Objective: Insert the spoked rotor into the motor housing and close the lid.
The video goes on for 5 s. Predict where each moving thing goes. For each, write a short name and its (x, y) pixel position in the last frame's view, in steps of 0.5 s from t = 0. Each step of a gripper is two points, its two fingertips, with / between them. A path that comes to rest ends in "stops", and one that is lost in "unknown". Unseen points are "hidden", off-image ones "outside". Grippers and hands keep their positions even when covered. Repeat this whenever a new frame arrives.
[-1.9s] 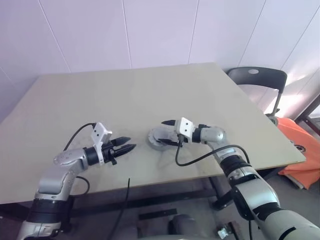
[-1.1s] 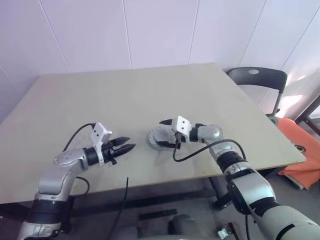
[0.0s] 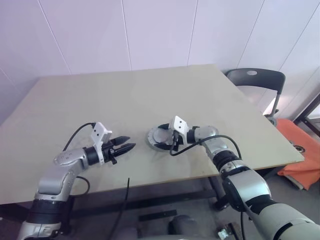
right gripper: (154, 145)/(158, 127) (153, 140)/(154, 133) (153, 140)/(154, 132) (152, 143)/(156, 128) (152, 140)/(158, 124) (153, 139)/(158, 124) (152, 140)/(158, 125) stops

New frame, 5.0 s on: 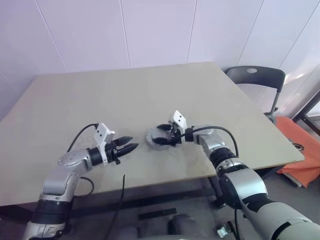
left gripper: (139, 144)/(134, 137) (139, 144)/(134, 137) (139, 144)/(133, 138) (138, 145)/(133, 139) (138, 145)/(133, 139) (138, 145)/(133, 139) (138, 145)/(133, 139) (138, 145)/(133, 139) (138, 145)/(132, 139) (137, 144)/(131, 139) (140, 133)/(134, 128)

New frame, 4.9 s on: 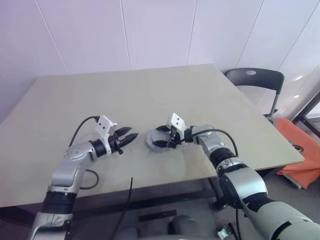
left gripper: (138, 134)/(132, 127) (146, 131)/(142, 128) (153, 135)/(151, 134) (158, 136)/(156, 136) (157, 136)/(155, 135) (157, 136)/(155, 135) (158, 135)/(156, 134) stops

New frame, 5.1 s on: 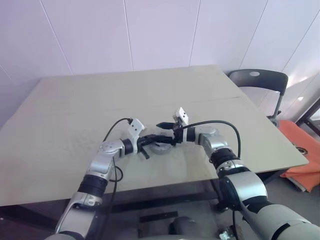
left gripper: (159, 136)/(157, 136) (158, 137)/(156, 136) (155, 140)/(153, 139) (155, 140)/(153, 139) (152, 142)/(150, 141) (149, 144)/(147, 143) (143, 137)/(141, 136) (146, 128)/(143, 127) (144, 130)/(141, 128) stops
right gripper: (150, 138)/(155, 125) (150, 136)/(156, 123) (149, 134)/(155, 121) (149, 134)/(155, 121) (154, 131)/(159, 122) (158, 127)/(162, 121) (157, 126)/(162, 120) (158, 143)/(162, 131) (158, 145)/(161, 127) (158, 143)/(165, 125) (155, 143)/(162, 126)

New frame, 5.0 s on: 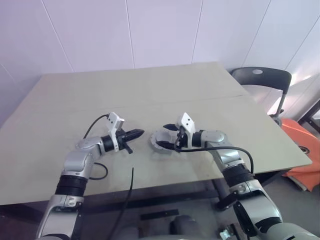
left gripper: (145, 131)/(142, 130) (144, 131)/(142, 130) (143, 131)/(141, 130) (143, 131)/(141, 130) (143, 132)/(140, 131) (144, 133)/(141, 131) (150, 135)/(147, 134) (158, 136)/(156, 134) (161, 134)/(159, 133) (163, 137)/(161, 136) (165, 136)/(163, 136)

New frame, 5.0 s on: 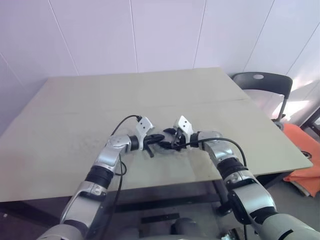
left gripper: (165, 136)/(163, 136) (165, 136)/(163, 136) (166, 136)/(165, 136) (166, 136)/(164, 136) (166, 136)/(163, 135) (166, 136)/(164, 135) (166, 136)/(164, 135) (165, 136)/(163, 135) (162, 136)/(160, 135) (158, 137)/(155, 136) (157, 137)/(154, 136)
right gripper: (158, 143)/(162, 130) (156, 145)/(162, 130) (161, 145)/(166, 131) (169, 140)/(174, 127) (177, 143)/(180, 143) (174, 138)/(177, 139) (174, 142)/(179, 146) (170, 142)/(176, 148) (166, 140)/(173, 148) (163, 140)/(172, 148) (163, 140)/(172, 148)

